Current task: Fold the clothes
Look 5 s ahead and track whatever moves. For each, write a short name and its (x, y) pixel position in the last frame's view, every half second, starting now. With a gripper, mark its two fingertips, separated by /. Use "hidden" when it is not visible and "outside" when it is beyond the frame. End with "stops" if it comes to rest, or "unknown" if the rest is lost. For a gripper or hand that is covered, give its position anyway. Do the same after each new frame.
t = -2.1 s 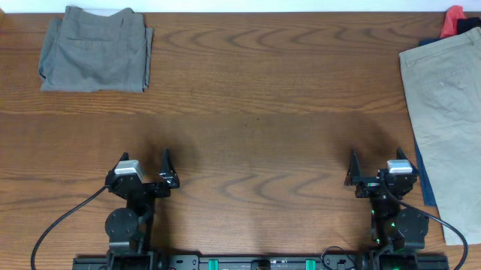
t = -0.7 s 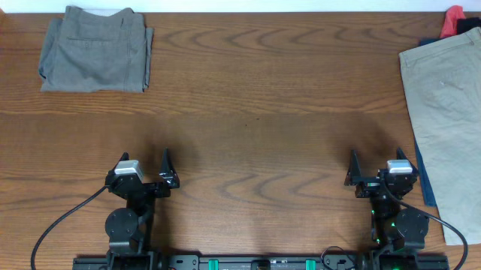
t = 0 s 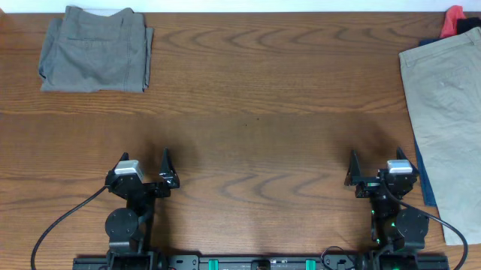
light khaki shorts: (453, 131) (453, 131) (453, 131) (453, 131) (453, 131) (453, 131) (454, 131) (455, 131) (454, 124) (432, 114) (363, 106)
robot's right gripper: (354, 150)/(396, 149) (353, 152)/(394, 137) (381, 123)/(432, 116) (398, 23)/(452, 22) (396, 40)/(439, 35) (395, 75)/(431, 68) (404, 76)/(423, 73) (416, 77)/(416, 77) (432, 52)/(432, 52) (413, 29)/(413, 29) (274, 48)/(274, 48)

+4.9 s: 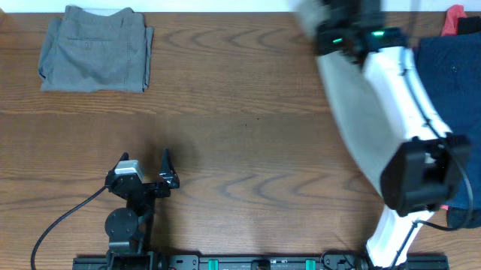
light khaki shorts: (380, 105) (299, 111) (279, 119) (277, 123) (277, 124) (277, 124) (277, 124) (278, 121) (284, 122) (287, 124) (288, 124)
robot's right gripper: (306, 34)/(306, 34) (218, 97)/(218, 97) (211, 127)/(211, 127) (206, 141)/(223, 121) (308, 90)/(343, 91) (367, 112)/(400, 126) (362, 125)/(376, 132) (367, 120)/(367, 120) (375, 125)/(375, 125) (375, 124)/(387, 131) (362, 101)/(391, 118)

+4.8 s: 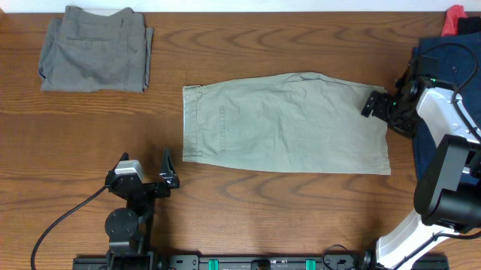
light khaki shorts: (288, 124) (288, 124) (288, 124) (288, 124) (288, 124) (288, 124) (288, 124) (289, 124) (273, 127) (248, 129) (223, 127)
robot's left gripper: (128, 153)/(166, 150) (128, 153)/(166, 150) (127, 150)/(166, 148) (128, 128)/(169, 128) (150, 102)/(185, 103) (165, 111)/(195, 106) (174, 125)/(201, 118) (191, 125)/(210, 118) (197, 134)/(197, 134) (142, 118)/(142, 118) (154, 81)/(159, 80)
robot's right gripper: (364, 112)/(394, 128) (374, 65)/(405, 80) (377, 59)/(408, 75) stops

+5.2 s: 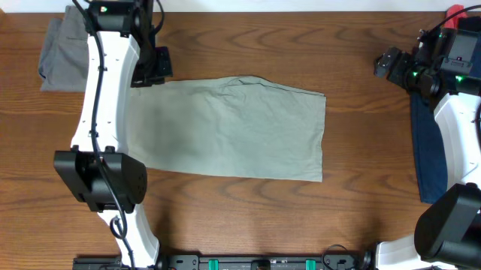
robot's left gripper: (151, 84)/(157, 83) (108, 116)/(141, 105) (111, 143)/(136, 126) (126, 150)/(146, 136) (114, 151)/(135, 138) (109, 141)/(131, 127) (125, 134)/(140, 127) (136, 136)/(137, 135) (106, 128)/(107, 128) (143, 94)/(144, 94) (209, 103)/(210, 104)

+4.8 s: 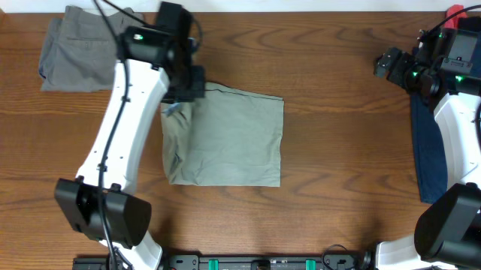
light khaki shorts: (219, 136) (227, 138) (235, 140) (225, 138) (226, 138) (235, 140) (244, 142) (249, 143) (232, 139) (208, 130) (198, 126)
robot's left gripper: (191, 95)/(192, 95) (235, 114)/(236, 114) (239, 124)/(240, 124) (169, 102)/(170, 102) (152, 86)/(153, 86) (204, 97)/(205, 97) (255, 113)/(256, 113) (264, 124)/(265, 124) (180, 105)/(181, 105) (141, 77)/(142, 77) (147, 78)/(148, 78)

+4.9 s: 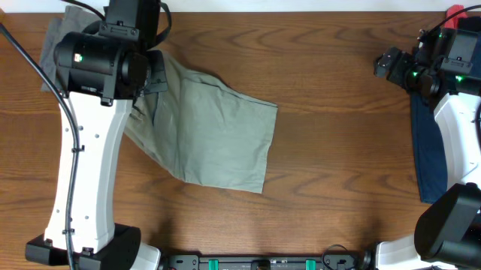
light khaki shorts: (195, 124) (210, 133) (225, 141) (232, 144) (232, 145) (232, 145) (232, 145) (234, 144) (235, 143) (213, 112) (162, 72)
robot's left gripper: (138, 77)/(139, 77) (198, 94)/(199, 94) (234, 101)/(235, 101) (248, 127)/(249, 127) (247, 133)/(256, 134) (232, 128)/(250, 129) (143, 120)/(173, 105) (171, 143)/(194, 130) (198, 137)/(201, 136) (181, 99)/(182, 99) (139, 53)/(140, 53)

